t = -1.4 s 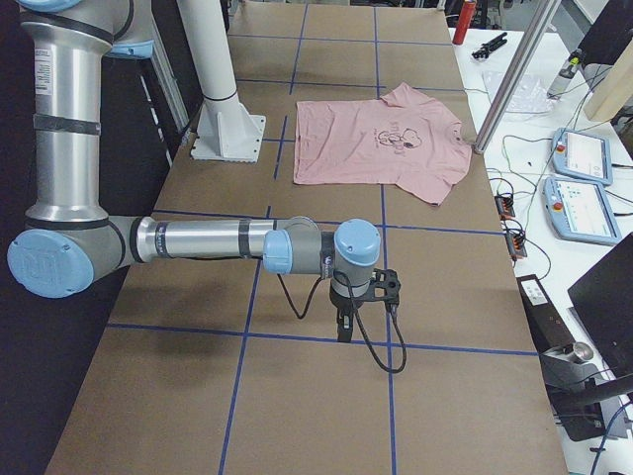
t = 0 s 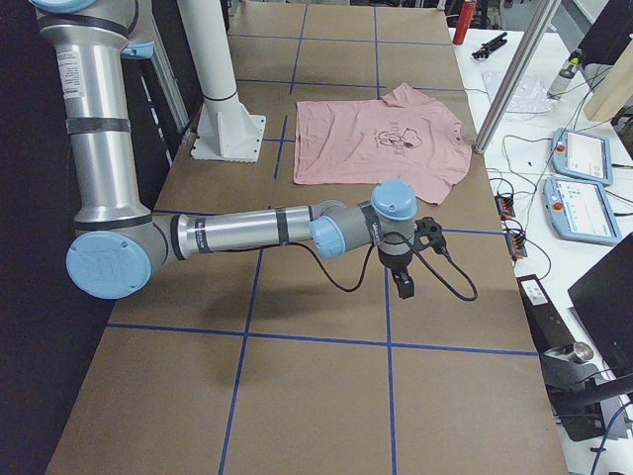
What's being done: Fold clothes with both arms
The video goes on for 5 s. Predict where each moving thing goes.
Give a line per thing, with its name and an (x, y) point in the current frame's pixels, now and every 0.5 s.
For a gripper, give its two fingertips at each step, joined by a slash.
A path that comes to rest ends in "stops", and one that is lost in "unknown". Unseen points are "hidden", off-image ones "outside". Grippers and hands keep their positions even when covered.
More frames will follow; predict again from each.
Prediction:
robot's left gripper: outside outside (406, 16)/(399, 22) (407, 38)/(403, 44) stops
robot's right gripper: (390, 265)/(403, 294) (415, 250)/(425, 280) (430, 216)/(439, 244) (447, 190)/(452, 214) (446, 181)/(447, 199) (442, 188)/(442, 203) (439, 194)/(439, 207) (437, 197)/(437, 208) (436, 197)/(436, 207) (436, 202)/(436, 202) (439, 174)/(439, 174)

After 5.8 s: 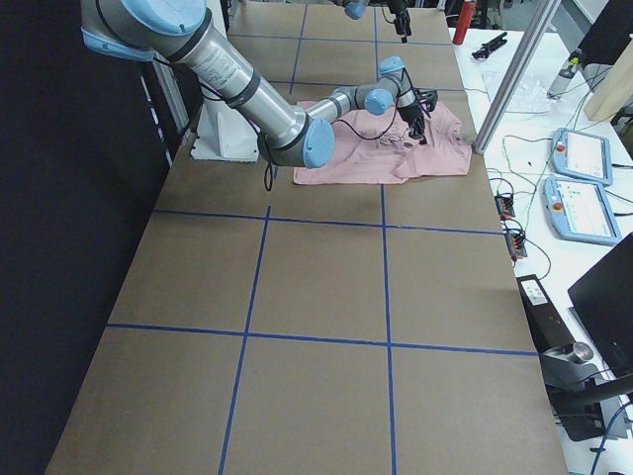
robot's left gripper: (409, 38)/(404, 45) (409, 38)/(404, 46) (408, 49)/(405, 56) (408, 66)/(408, 73) (408, 78)/(408, 85) (405, 82)/(405, 89) (404, 87)/(404, 89) (404, 88)/(404, 88) (408, 88)/(408, 88) (414, 103)/(414, 104) (409, 106)/(410, 113)
robot's right gripper: (424, 144)/(424, 144) (428, 135)/(425, 144) (437, 146)/(439, 164) (438, 172)/(445, 193) stops

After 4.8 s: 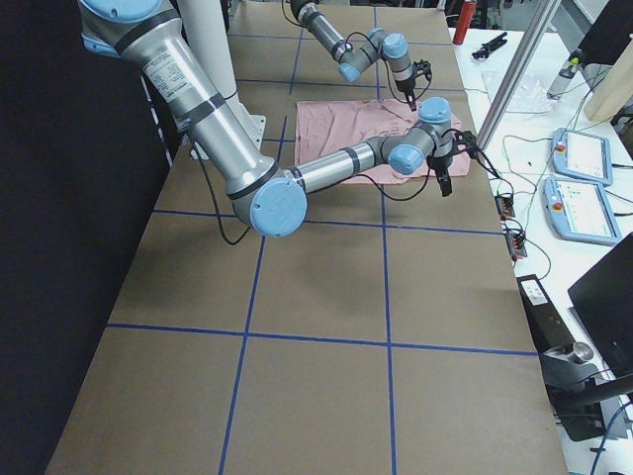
robot's left gripper: (413, 108)/(413, 111) (396, 93)/(396, 104) (366, 84)/(363, 93) (326, 87)/(325, 94) (303, 99)/(305, 104) (301, 101)/(302, 106) (301, 102)/(302, 107) (299, 106)/(299, 106) stops
robot's right gripper: (438, 174)/(445, 195) (419, 158)/(420, 180) (354, 141)/(349, 162) (314, 148)/(307, 168) (308, 150)/(301, 170) (308, 148)/(301, 169) (308, 149)/(301, 169) (308, 149)/(301, 169) (305, 150)/(298, 169) (302, 159)/(296, 174) (301, 173)/(294, 186)

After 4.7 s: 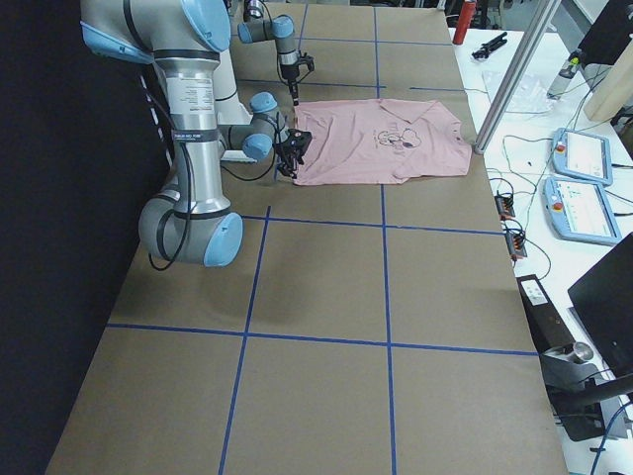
pink T-shirt: (379, 141) (379, 141) (379, 141) (379, 141) (362, 138) (346, 136) (349, 138) (357, 141) (365, 145) stops
robot's left gripper: (297, 107)/(297, 107) (296, 107)/(296, 107) (296, 107)/(296, 107) (296, 106)/(296, 107) (286, 81)/(286, 81) (288, 43)/(288, 43) (316, 60)/(316, 60) (353, 69)/(353, 70) (389, 82)/(389, 83) (407, 78)/(405, 89) (402, 73)/(399, 85)
robot's right gripper: (302, 165)/(295, 178) (300, 175)/(294, 187) (299, 179)/(297, 183) (298, 177)/(298, 177) (288, 142)/(288, 142) (277, 114)/(276, 115) (312, 118)/(312, 119) (357, 136)/(357, 136) (398, 157)/(398, 157) (424, 169)/(422, 183) (421, 168)/(420, 186)

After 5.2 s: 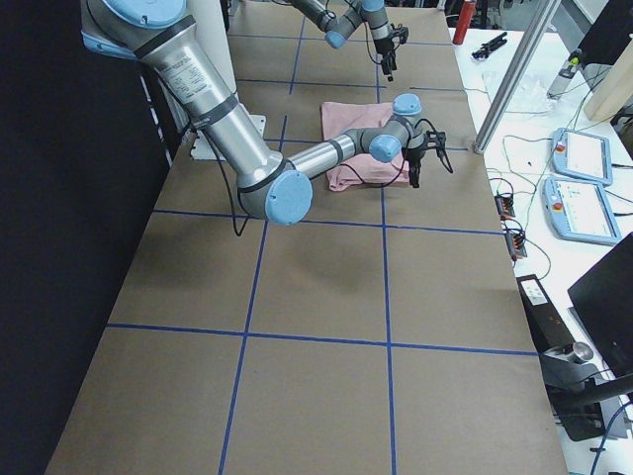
pink T-shirt: (367, 145) (367, 145) (367, 145) (367, 145) (367, 145) (367, 144) (368, 140) (375, 129) (383, 119) (398, 116) (399, 116)
robot's left gripper: (394, 73)/(390, 83) (363, 81)/(360, 89) (339, 99)/(338, 105) (332, 103)/(332, 108) (328, 105)/(328, 109) (326, 108)/(326, 109) (324, 101)/(324, 102) (354, 86)/(354, 86) (406, 86)/(406, 86) (430, 82)/(430, 82) (428, 67)/(424, 79)
robot's right gripper: (417, 168)/(416, 187) (409, 168)/(407, 188) (401, 163)/(399, 183) (399, 162)/(398, 182) (399, 162)/(398, 182) (399, 163)/(398, 183) (398, 164)/(397, 183) (396, 164)/(395, 184) (395, 164)/(394, 184) (395, 161)/(394, 181) (390, 149)/(385, 168)

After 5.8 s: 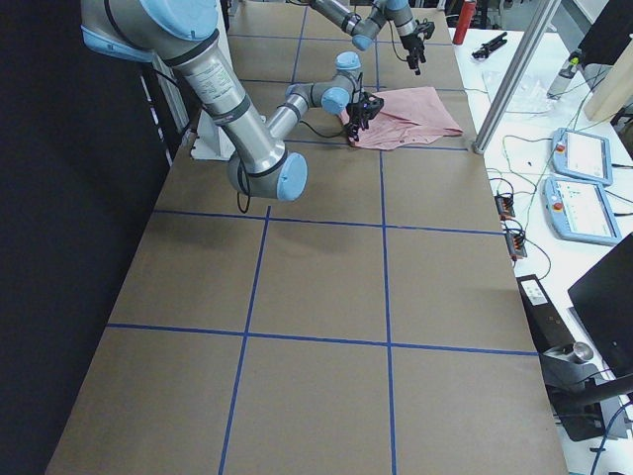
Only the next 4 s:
pink T-shirt: (401, 117) (401, 117) (401, 117) (401, 117) (401, 117) (400, 117) (387, 124) (375, 130) (366, 135)
robot's left gripper: (423, 65)/(418, 76) (421, 68)/(416, 79) (420, 68)/(415, 79) (419, 68)/(414, 79) (418, 68)/(414, 79) (418, 67)/(414, 78) (419, 67)/(414, 78) (412, 69)/(408, 78) (371, 75)/(368, 82)
robot's right gripper: (366, 130)/(357, 141) (360, 132)/(352, 141) (357, 136)/(350, 145) (356, 139)/(350, 146) (354, 142)/(352, 145) (354, 141)/(354, 141) (349, 146)/(349, 146) (319, 142)/(319, 142) (307, 140)/(307, 141)

